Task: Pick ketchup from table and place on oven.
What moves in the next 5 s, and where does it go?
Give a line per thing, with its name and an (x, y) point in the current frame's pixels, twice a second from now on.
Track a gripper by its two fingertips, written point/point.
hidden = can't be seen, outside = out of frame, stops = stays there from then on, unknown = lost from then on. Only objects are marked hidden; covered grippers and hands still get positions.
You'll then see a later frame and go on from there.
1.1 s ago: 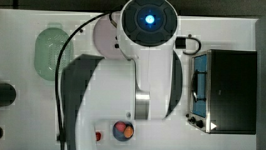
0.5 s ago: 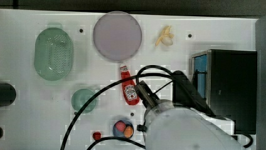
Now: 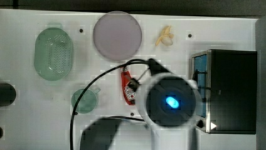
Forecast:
red ketchup bottle: (129, 86) (129, 86) (130, 86) (130, 86) (128, 81) (130, 79) (131, 74) (141, 61) (188, 57) (238, 61) hidden
gripper: (159, 105)/(137, 89) (145, 98)/(125, 93) (137, 90)/(119, 90) (141, 97)/(124, 96) (134, 91)/(122, 92) (136, 91)/(123, 92) (138, 96)/(120, 95) (149, 87)/(126, 85) (192, 79)/(171, 73) (238, 84)/(222, 74) (252, 99)/(238, 89)

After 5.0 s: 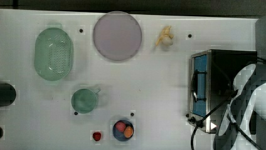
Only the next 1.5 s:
gripper: (252, 100)/(238, 90) (254, 98)/(236, 85) (260, 95)/(240, 81) (249, 81)/(228, 65)

